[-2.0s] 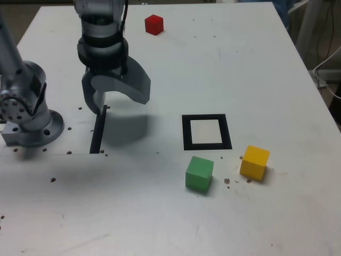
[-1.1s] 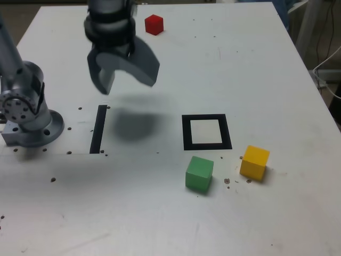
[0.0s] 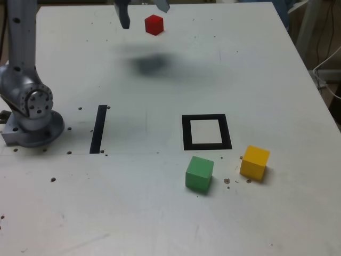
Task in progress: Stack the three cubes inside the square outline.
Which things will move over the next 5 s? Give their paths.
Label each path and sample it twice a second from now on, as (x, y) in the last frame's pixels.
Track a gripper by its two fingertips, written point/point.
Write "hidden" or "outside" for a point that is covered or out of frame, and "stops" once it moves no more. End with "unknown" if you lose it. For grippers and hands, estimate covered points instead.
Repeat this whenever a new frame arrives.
gripper: (164, 24)/(127, 24) (172, 3)/(137, 4) (169, 4)/(137, 7) (167, 11)/(137, 13) (164, 15)/(136, 16) (167, 25)/(141, 27) (170, 28)/(146, 31) (164, 26)/(144, 29) (161, 28)/(146, 31) (155, 30)/(146, 31) (153, 28)/(146, 28)

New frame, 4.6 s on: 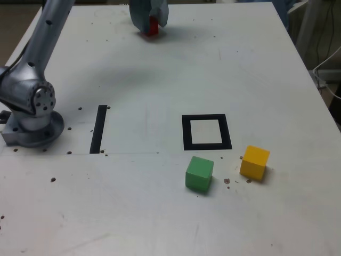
red cube: (150, 26) (149, 23) (149, 25) (156, 49) (173, 79) (187, 100) (194, 115) (203, 120) (204, 122) stops
gripper: (154, 29)/(146, 31) (154, 24)/(146, 25) (151, 28)/(142, 27) (155, 53)/(144, 52) (178, 83)/(167, 82) (195, 108)/(183, 107) (201, 122)/(189, 121) (211, 128)/(196, 126) (237, 129)/(191, 124) (232, 125)/(186, 120) (223, 111)/(174, 103)

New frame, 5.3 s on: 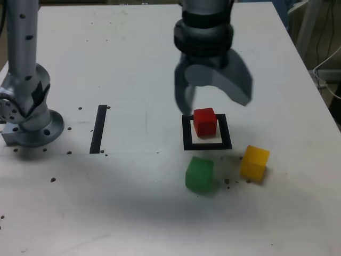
yellow cube: (255, 163) (255, 163) (255, 163) (255, 163) (250, 162) (248, 151) (225, 109) (206, 92) (204, 95) (207, 101) (206, 103)
gripper: (246, 115)/(193, 107) (278, 141)/(224, 129) (273, 168)/(232, 157) (278, 177)/(242, 166) (258, 171)/(242, 166) (253, 164)/(244, 161) (231, 114)/(222, 113) (206, 96)/(197, 95) (200, 107)/(192, 106) (209, 109)/(201, 109) (203, 112)/(194, 112)

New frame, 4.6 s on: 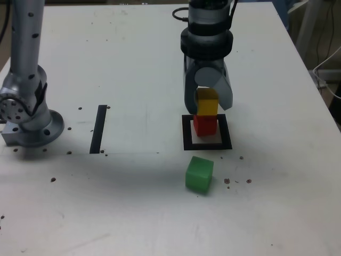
gripper: (210, 109)/(201, 109) (202, 113)/(193, 113) (207, 110)/(198, 110) (209, 111)/(199, 111) (225, 115)/(197, 115) (242, 113)/(194, 111) (245, 111)/(197, 109) (217, 102)/(168, 96) (215, 116)/(160, 108) (219, 170)/(167, 156) (223, 182)/(177, 170)

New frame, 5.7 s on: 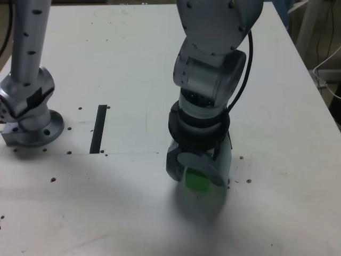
green cube: (199, 174) (195, 144) (190, 114) (185, 85) (198, 86) (208, 88) (209, 90) stops
gripper: (209, 178)/(188, 173) (200, 175)/(186, 172) (185, 148)/(169, 145) (195, 89)/(179, 86) (210, 90)/(195, 88) (218, 91)/(204, 89) (229, 96)/(202, 92) (248, 96)/(198, 87) (236, 87)/(184, 77) (200, 83)/(148, 74) (133, 103)/(85, 92)

